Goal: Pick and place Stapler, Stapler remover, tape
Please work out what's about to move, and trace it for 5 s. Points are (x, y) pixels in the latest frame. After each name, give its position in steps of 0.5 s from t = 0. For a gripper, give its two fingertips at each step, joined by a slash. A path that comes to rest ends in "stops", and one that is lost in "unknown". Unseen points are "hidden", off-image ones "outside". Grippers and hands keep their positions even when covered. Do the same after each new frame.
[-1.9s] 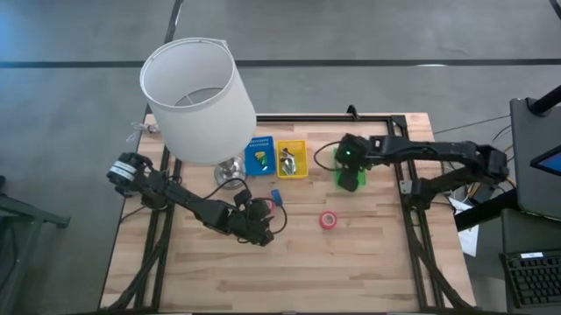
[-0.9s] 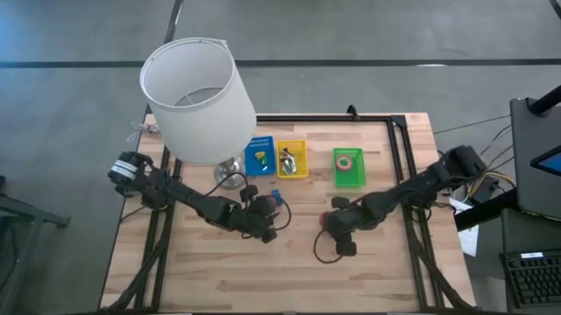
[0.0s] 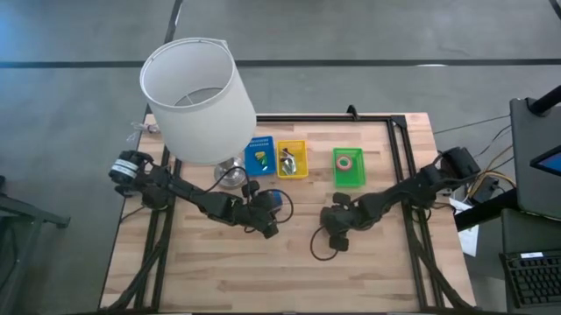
robot's left gripper: (277, 201)/(280, 208) (277, 201)/(280, 208) (277, 201)/(280, 208) (277, 201)/(281, 208) (277, 201)/(281, 208) (277, 201)/(281, 208) (277, 201)/(281, 208) (277, 202)/(280, 209) (268, 202)/(271, 208) (266, 205)/(269, 211) (269, 210)/(271, 216)
robot's right gripper: (327, 229)/(328, 221) (330, 227)/(331, 224) (344, 201)/(345, 198) (350, 170)/(352, 168) (345, 180)/(347, 177) (344, 184)/(348, 179) (342, 180)/(346, 174) (327, 186)/(330, 180) (316, 192)/(319, 184) (302, 192)/(305, 183) (286, 198)/(289, 190)

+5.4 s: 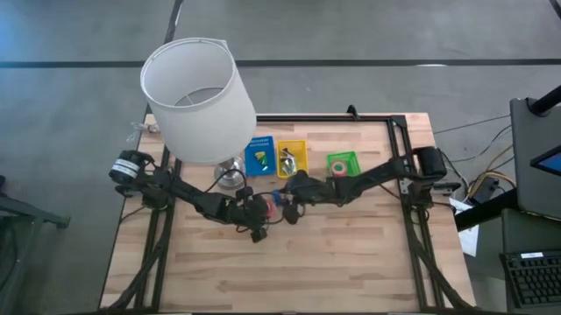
robot's right gripper: (275, 200)/(278, 192) (269, 199)/(274, 191) (271, 201)/(275, 193) (279, 204)/(284, 196) (281, 202)/(287, 194) (286, 206)/(292, 198) (288, 206)/(291, 201) (312, 189)/(314, 184) (343, 164)/(346, 159) (341, 165)/(344, 159) (337, 166)/(343, 156)

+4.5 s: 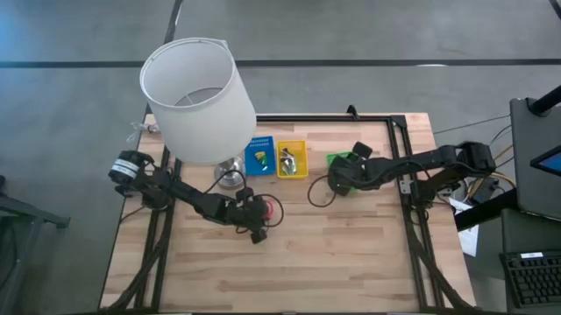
red tape roll: (266, 210) (266, 210) (266, 210) (267, 210) (270, 213) (276, 219) (281, 226) (283, 231) (285, 231) (287, 230) hidden
robot's left gripper: (268, 212)/(270, 218) (268, 212)/(270, 218) (267, 213)/(269, 219) (267, 213)/(269, 220) (269, 214)/(270, 217) (279, 223)/(279, 226) (280, 230)/(279, 233) (280, 234)/(279, 237) (282, 234)/(281, 238) (285, 231)/(284, 235) (286, 221)/(286, 228)
robot's right gripper: (341, 165)/(344, 159) (337, 166)/(343, 156) (316, 181)/(322, 170) (300, 205)/(301, 192) (292, 208)/(292, 195) (291, 229)/(287, 217) (286, 238)/(280, 227) (288, 237)/(281, 226) (287, 237)/(283, 231) (286, 236)/(284, 234) (308, 228)/(307, 225)

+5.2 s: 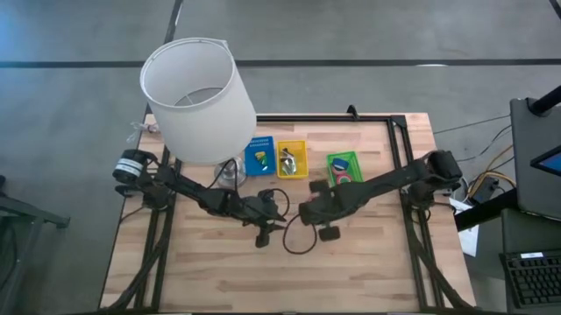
blue tape roll: (340, 164) (340, 164) (339, 164) (338, 165) (337, 166) hidden hidden hidden hidden hidden (343, 176)
robot's right gripper: (315, 214)/(315, 211) (337, 180)/(338, 177) (342, 185)/(343, 182) (343, 188)/(344, 184) (345, 188)/(347, 181) (341, 173)/(344, 168) (343, 177)/(345, 172) (350, 178)/(352, 174) (352, 179)/(353, 176) (352, 178)/(354, 173) (342, 179)/(343, 175)

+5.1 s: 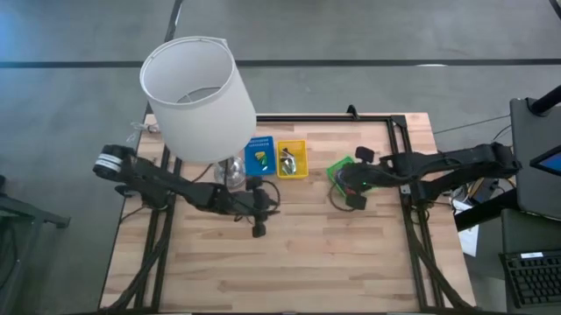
table lamp with white shade: (200, 109) (193, 107) (190, 114) stops
robot's left gripper: (281, 207)/(282, 214) (256, 197)/(256, 198) (238, 193)/(238, 193) (233, 196)/(233, 196) (228, 197)/(228, 197) (221, 196)/(221, 196) stops
robot's right gripper: (343, 180)/(344, 177) (345, 190)/(345, 190) (356, 188)/(356, 188) (359, 190)/(359, 190) (359, 192)/(359, 192) (358, 193)/(358, 193) stops

